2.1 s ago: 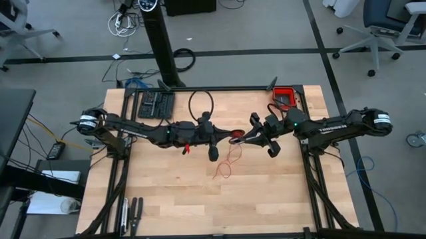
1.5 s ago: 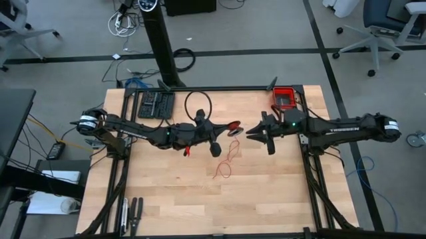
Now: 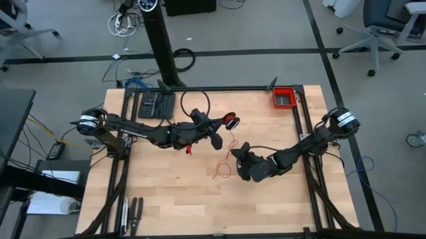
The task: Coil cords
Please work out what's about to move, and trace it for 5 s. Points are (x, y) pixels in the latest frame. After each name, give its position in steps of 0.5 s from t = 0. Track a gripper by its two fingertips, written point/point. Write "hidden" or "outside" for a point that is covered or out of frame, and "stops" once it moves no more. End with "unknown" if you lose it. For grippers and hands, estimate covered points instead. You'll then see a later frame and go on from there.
red wire spool: (231, 121) (231, 121) (232, 122) (232, 122) (234, 129) (235, 133) (235, 134) (235, 134) (235, 132) stops
thin red wire: (226, 156) (226, 157) (226, 157) (222, 162) (211, 171) (216, 169) (227, 159) (237, 151) (240, 152) (232, 157) (233, 155)
robot's left gripper: (224, 119)/(224, 119) (225, 120)/(225, 120) (224, 121)/(224, 121) (224, 120)/(224, 120) (228, 126)/(228, 126) (230, 129)/(230, 129) (230, 130)/(230, 130) (229, 131)/(229, 131) (228, 129)/(228, 129) stops
robot's right gripper: (232, 153)/(231, 151) (232, 146)/(232, 145) (233, 142)/(233, 142) (221, 154)/(221, 154) (215, 160)/(215, 160) (221, 152)/(221, 152) (223, 139)/(223, 139) (240, 133)/(240, 133) (249, 134)/(249, 133) (236, 150)/(236, 148) (236, 153)/(236, 148)

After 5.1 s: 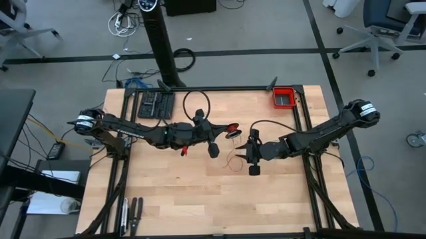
robot's right gripper: (236, 155)/(236, 149) (239, 155)/(239, 149) (240, 154)/(240, 149) (240, 155)/(240, 150) (239, 153)/(240, 148) (244, 148)/(245, 143) (241, 144)/(242, 140) (237, 139)/(237, 139) (228, 143)/(228, 143) (220, 146)/(220, 146) (225, 139)/(225, 139)

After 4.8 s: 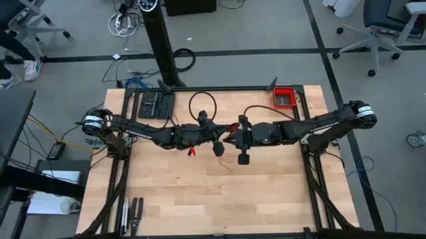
red wire spool: (234, 131) (234, 132) (232, 136) (231, 140) (232, 140) (233, 138) (233, 135) (230, 125) (224, 107) (220, 96) (222, 98)
thin red wire: (227, 153) (226, 151) (233, 150) (238, 151) (238, 153) (239, 153) (238, 152) (229, 149) (222, 141) stops
robot's left gripper: (229, 126)/(229, 126) (229, 127)/(229, 127) (227, 130)/(227, 130) (227, 136)/(227, 136) (227, 135)/(227, 135) (228, 133)/(228, 133) (228, 132)/(228, 132) (224, 120)/(224, 120) (216, 104)/(216, 104) (212, 93)/(212, 93) (214, 94)/(214, 94)
robot's right gripper: (223, 141)/(223, 141) (229, 137)/(229, 137) (239, 140)/(239, 139) (240, 136)/(240, 134) (246, 140)/(247, 137) (241, 147)/(241, 144) (237, 145)/(238, 143) (229, 151)/(229, 151) (219, 167)/(219, 167) (220, 174)/(220, 174) (226, 183)/(225, 181)

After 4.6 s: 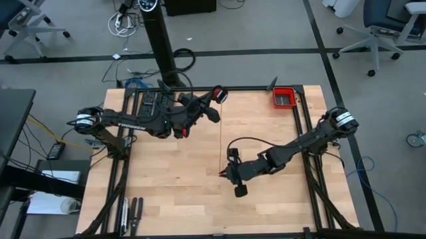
red wire spool: (220, 94) (223, 99) (226, 104) (229, 108) (230, 113) (230, 115) stops
thin red wire: (220, 137) (220, 141) (219, 145) (219, 149) (220, 150) (220, 150) (220, 150) stops
robot's left gripper: (212, 92)/(212, 92) (215, 95)/(215, 95) (220, 100)/(220, 100) (222, 104)/(222, 104) (224, 110)/(224, 110) (224, 111)/(224, 111) stops
robot's right gripper: (221, 176)/(220, 175) (230, 187)/(229, 184) (248, 175)/(247, 168) (244, 145)/(242, 140) (238, 140)/(235, 135) (241, 137)/(239, 132) (243, 132)/(242, 131) (241, 136)/(241, 136) (246, 139)/(246, 138) (250, 135)/(251, 131) (247, 134)/(248, 129)

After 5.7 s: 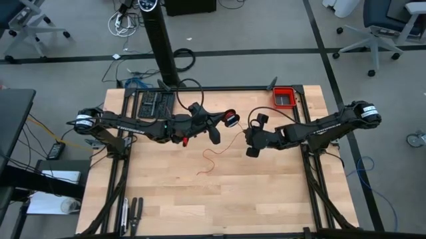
red wire spool: (231, 118) (230, 116) (229, 116) (230, 121) (229, 124) (229, 129) (229, 131) (230, 129) (231, 127) (231, 132) (230, 136)
thin red wire: (222, 148) (218, 150) (213, 152) (214, 150) (216, 150) (226, 150) (226, 150) (227, 149) (227, 148) (225, 151) (223, 154)
robot's left gripper: (225, 114)/(225, 114) (224, 112)/(224, 112) (223, 111)/(223, 111) (223, 114)/(223, 115) (223, 120)/(224, 120) (224, 125)/(224, 126) (224, 127)/(224, 127) (225, 124)/(225, 125) (225, 122)/(225, 123) (225, 129)/(225, 129) (227, 131)/(227, 131)
robot's right gripper: (244, 131)/(244, 131) (236, 129)/(236, 129) (221, 133)/(221, 133) (224, 129)/(224, 129) (230, 125)/(230, 125) (241, 125)/(242, 123) (245, 130)/(245, 128) (241, 150)/(241, 149) (239, 143)/(240, 141) (238, 143)/(238, 140) (234, 142)/(235, 136)

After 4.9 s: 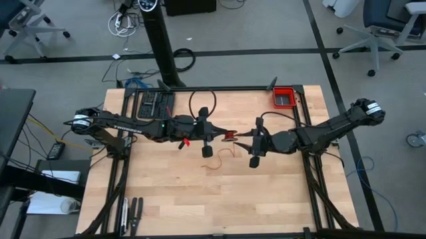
red wire spool: (230, 136) (228, 136) (226, 135) (231, 132) (235, 128) (237, 124) stops
robot's left gripper: (226, 131)/(226, 131) (228, 129)/(228, 130) (228, 130)/(228, 130) (220, 122)/(223, 129) (220, 128)/(222, 136) (230, 134)/(231, 141) (231, 133)/(231, 134) (225, 132)/(225, 132) (224, 135)/(224, 135) (220, 135)/(220, 135) (219, 136)/(219, 136)
robot's right gripper: (235, 142)/(236, 136) (232, 141)/(232, 135) (231, 137)/(231, 137) (235, 135)/(235, 135) (241, 133)/(241, 133) (242, 128)/(242, 128) stops

